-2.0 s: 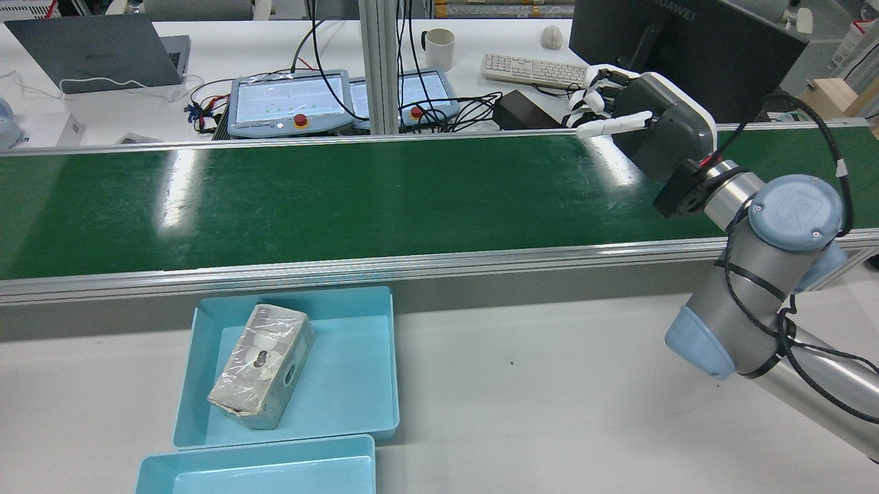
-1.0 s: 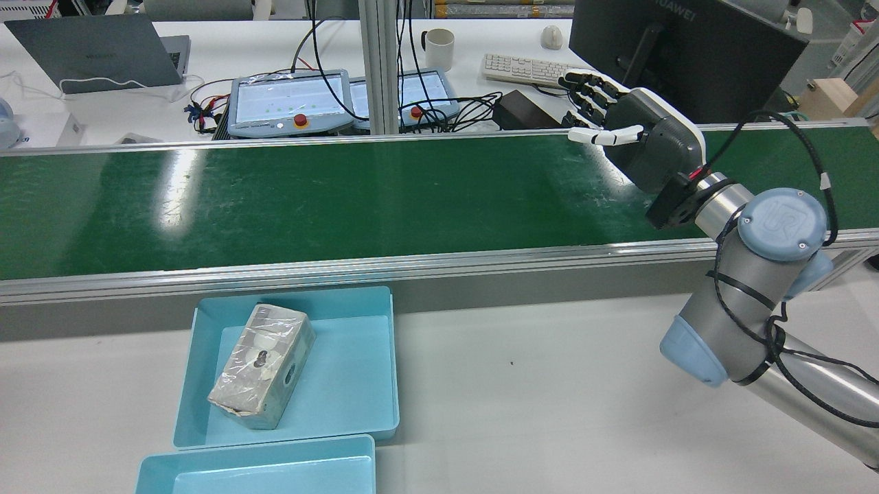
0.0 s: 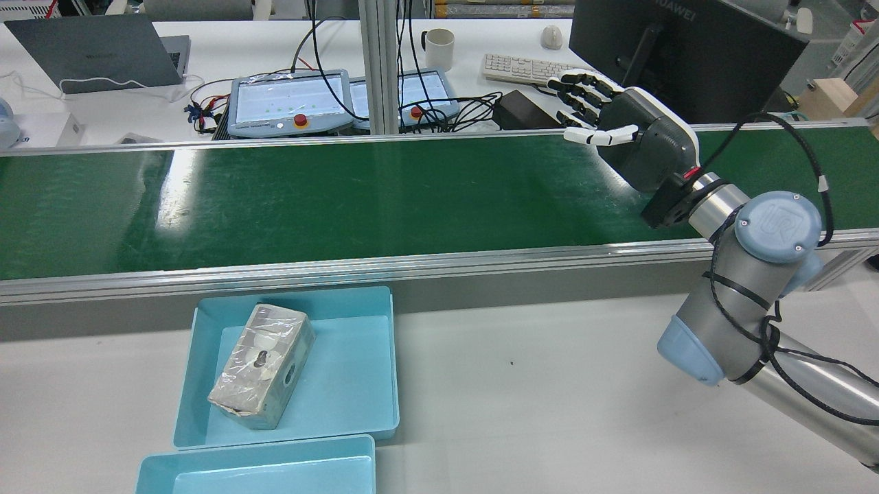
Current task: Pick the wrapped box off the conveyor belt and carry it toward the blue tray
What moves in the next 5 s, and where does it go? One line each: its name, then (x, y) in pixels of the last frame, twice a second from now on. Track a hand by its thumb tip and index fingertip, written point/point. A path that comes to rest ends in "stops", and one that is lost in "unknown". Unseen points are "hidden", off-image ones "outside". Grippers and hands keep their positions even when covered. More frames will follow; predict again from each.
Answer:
plastic-wrapped white box: hidden hidden hidden hidden (0, 166) (0, 166) (0, 165) (3, 164) (20, 163) (42, 163) (64, 162)
five-fingered robot hand: (564, 133)/(548, 81) (570, 132)/(543, 75) (586, 133)/(547, 76) (581, 133)/(547, 78) (571, 133)/(547, 80) (579, 125)/(547, 78) (577, 125)/(550, 79) (575, 126)/(546, 82) (572, 132)/(541, 86) (570, 138)/(541, 87) (578, 141)/(541, 86)

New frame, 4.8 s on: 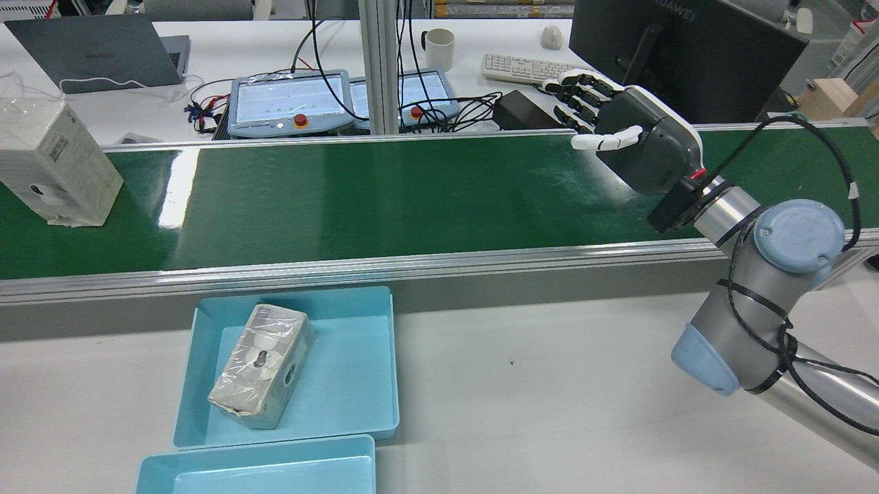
plastic-wrapped white box: (55, 162) (76, 161) (99, 160) (122, 159) (144, 158) (166, 157) (187, 156) (209, 155) (231, 155) (254, 154) (276, 153)
five-fingered robot hand: (571, 141)/(541, 85) (587, 141)/(541, 88) (595, 141)/(541, 90) (593, 139)/(541, 89) (593, 138)/(541, 88) (597, 142)/(542, 89) (596, 142)/(543, 89) (587, 143)/(541, 95) (575, 144)/(536, 99) (555, 132)/(526, 89) (535, 120)/(516, 79)

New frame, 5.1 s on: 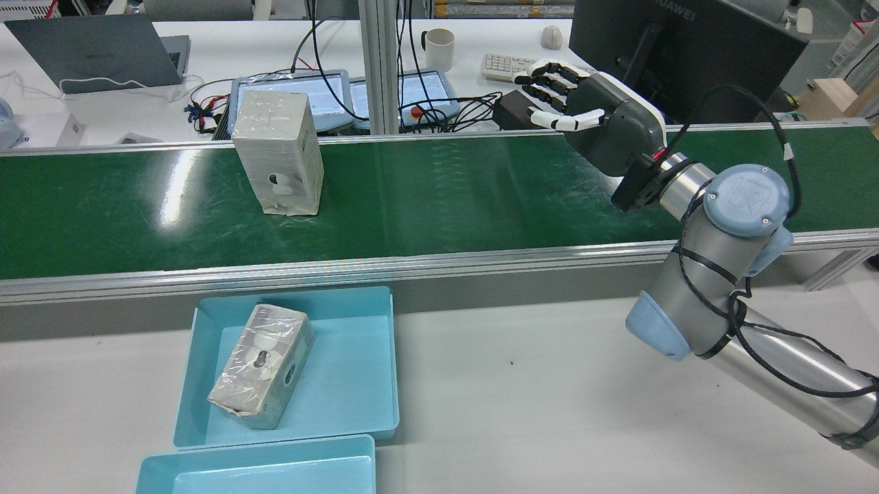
plastic-wrapped white box: (280, 152) (303, 151) (324, 151) (346, 150) (368, 149) (390, 149) (411, 148) (433, 147) (456, 146) (478, 145) (495, 145)
five-fingered robot hand: (532, 118)/(514, 77) (520, 135)/(506, 83) (517, 140)/(502, 86) (515, 139)/(500, 89) (512, 140)/(499, 90) (512, 139)/(499, 88) (512, 140)/(500, 87) (511, 142)/(499, 89) stops

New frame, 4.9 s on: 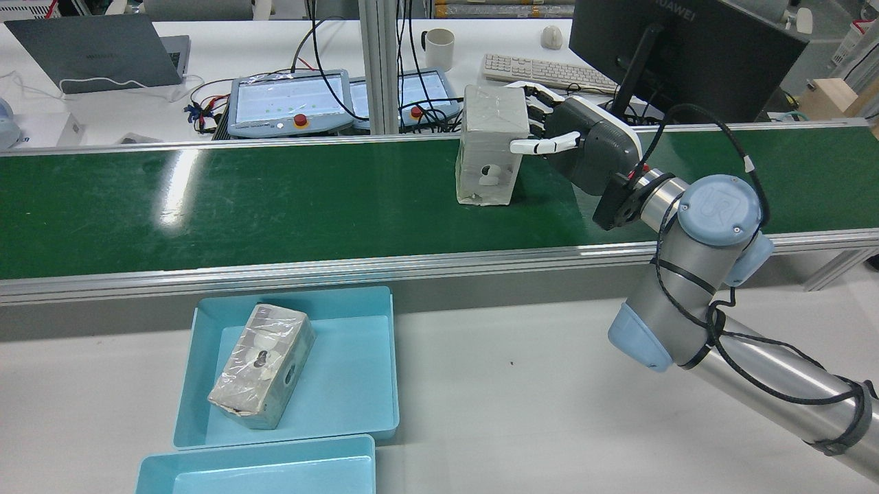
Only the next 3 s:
plastic-wrapped white box: (493, 144) (503, 147) (513, 150) (495, 146) (446, 159) (356, 273) (327, 334)
five-fingered robot hand: (511, 147)/(497, 93) (514, 157)/(501, 98) (518, 166)/(505, 104) (497, 157)/(483, 90) (444, 158)/(429, 87) (344, 285)/(336, 201) (321, 363)/(308, 272)

